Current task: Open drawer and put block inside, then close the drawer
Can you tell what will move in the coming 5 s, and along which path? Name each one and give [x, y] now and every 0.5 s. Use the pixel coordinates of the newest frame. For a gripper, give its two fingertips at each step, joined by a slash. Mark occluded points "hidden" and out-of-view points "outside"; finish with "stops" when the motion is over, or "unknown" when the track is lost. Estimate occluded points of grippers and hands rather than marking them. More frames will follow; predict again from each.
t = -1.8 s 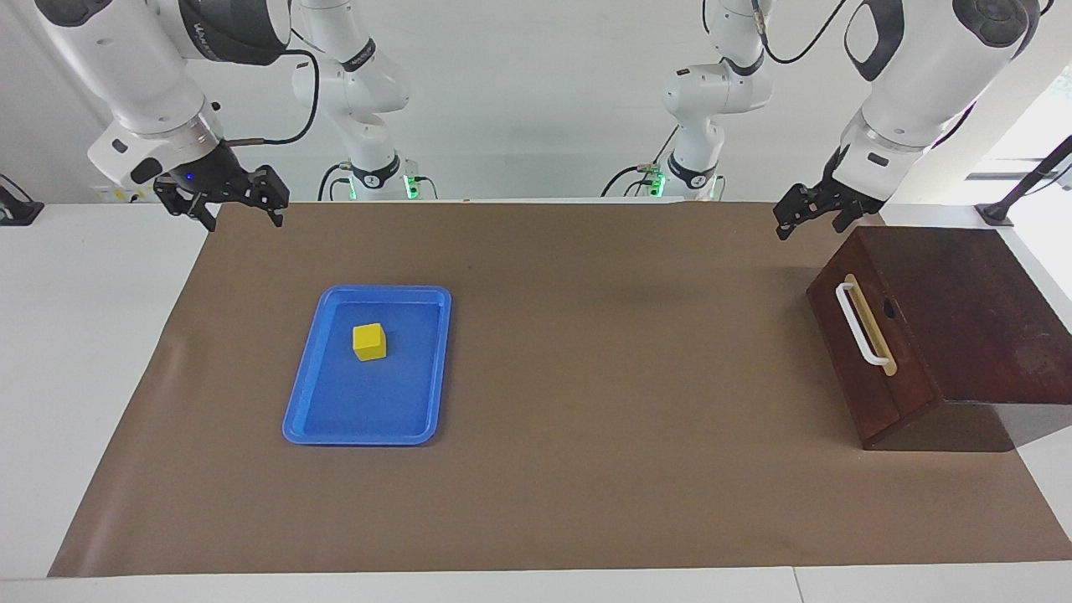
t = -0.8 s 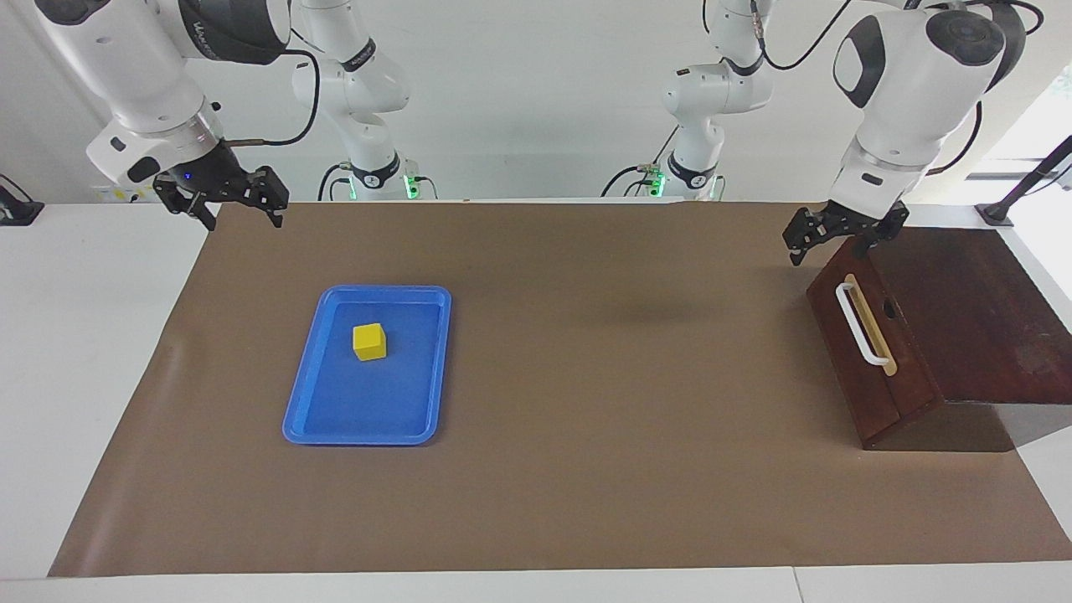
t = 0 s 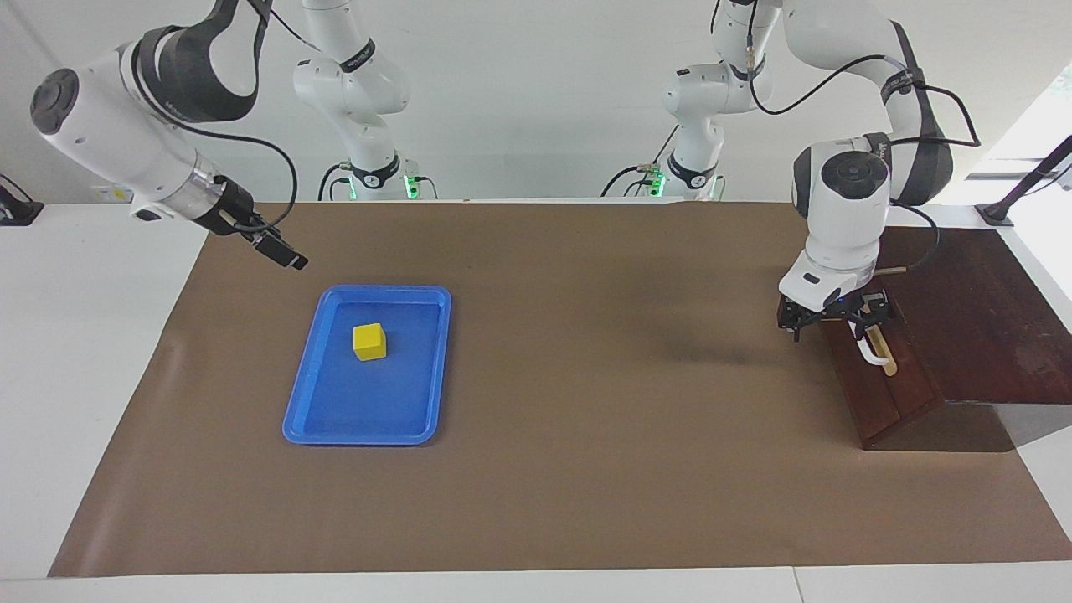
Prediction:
yellow block: [369, 342] [369, 342] [369, 342] [369, 342] [369, 342] [369, 342] [369, 342] [367, 340] [417, 321] [500, 300] [545, 290]
wooden drawer with white handle: [925, 328] [925, 328] [925, 328] [915, 328] [879, 328] [842, 328] stops
robot's left gripper: [800, 341]/[858, 338] [811, 343]/[867, 341] [814, 345]/[871, 342] [812, 346]/[868, 345] [743, 350]/[795, 346] [718, 343]/[769, 339] [718, 316]/[770, 306] [704, 284]/[736, 254] [681, 294]/[680, 254] [637, 304]/[620, 262] [587, 319]/[571, 276]
robot's right gripper: [283, 244]/[303, 274] [319, 274]/[322, 311] [336, 300]/[336, 339] [347, 311]/[348, 348] [358, 318]/[360, 355] [358, 320]/[361, 356] [360, 322]/[363, 358] [364, 332]/[366, 353] [395, 313]/[397, 339] [515, 284]/[519, 309] [542, 275]/[546, 301]

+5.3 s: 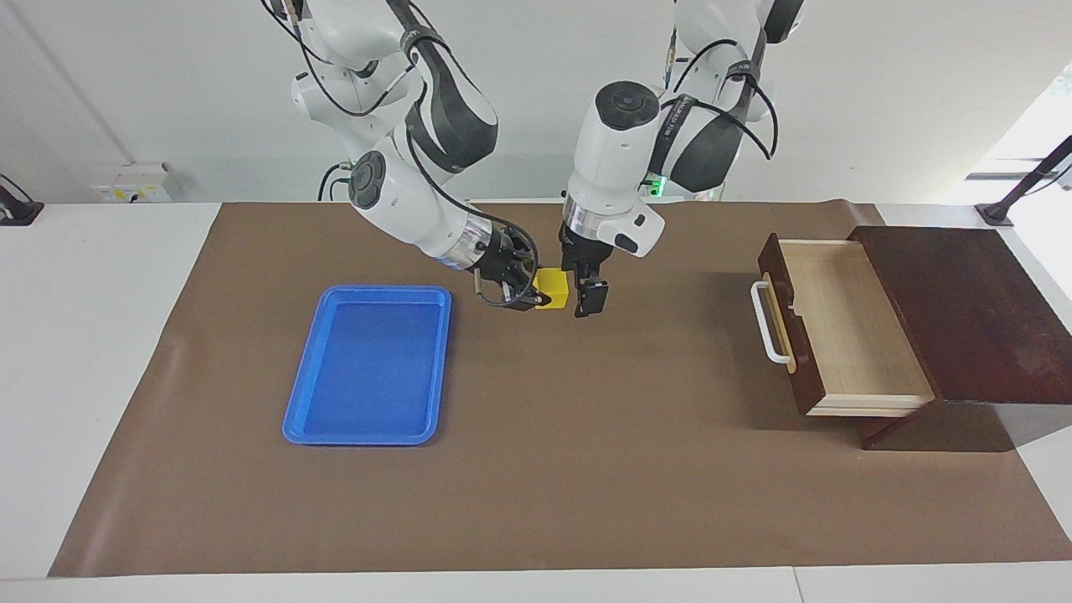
yellow block: [551, 288] [554, 286] [555, 288] [559, 290] [709, 292] [795, 305] [832, 306] [818, 312] [825, 312] [839, 312] hidden
wooden drawer with white handle: [842, 328] [842, 328] [842, 328] [842, 328] [842, 328] [842, 328] [842, 328] [842, 328] [849, 328] [876, 328] [925, 328]
robot's left gripper: [574, 313]/[560, 271] [572, 314]/[560, 274] [568, 308]/[561, 283] [576, 309]/[568, 284] [748, 313]/[736, 285] [829, 327]/[818, 301] [850, 322]/[837, 299] [846, 317]/[828, 277] [757, 323]/[743, 282] [831, 332]/[815, 292] [879, 327]/[862, 287]
robot's right gripper: [547, 275]/[550, 300] [548, 274]/[551, 300] [547, 276]/[550, 301] [545, 266]/[546, 308] [509, 271]/[506, 319] [380, 257]/[397, 294] [269, 238]/[323, 246] [233, 225]/[297, 222] [242, 226]/[300, 228] stops

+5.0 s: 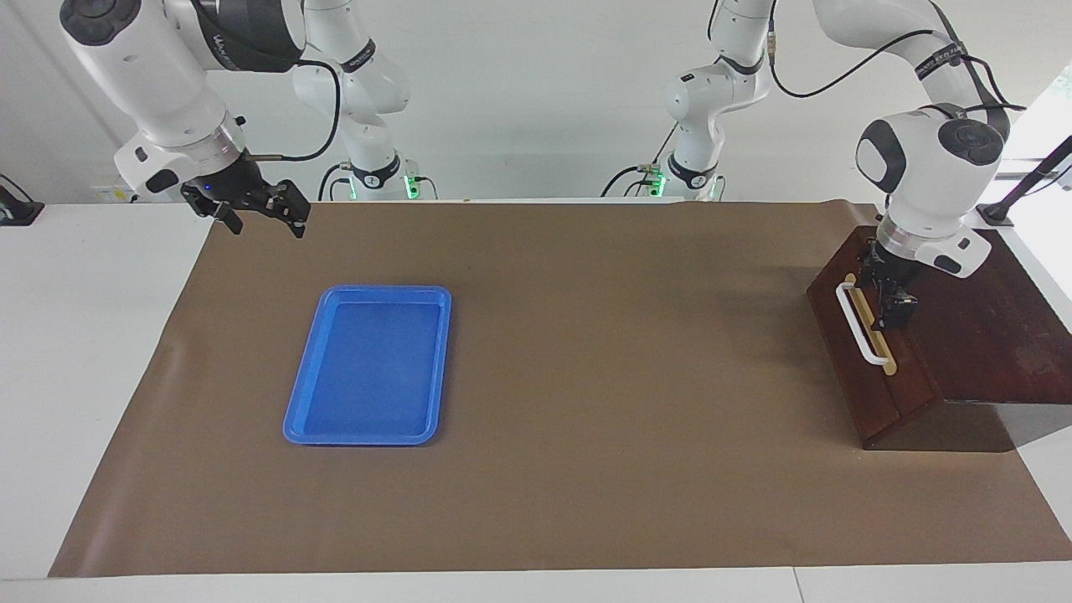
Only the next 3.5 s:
robot's left gripper: [879, 327]/[862, 287] [814, 257]/[841, 224] [770, 242]/[819, 229] [758, 233]/[810, 224] [780, 227]/[832, 218] stops

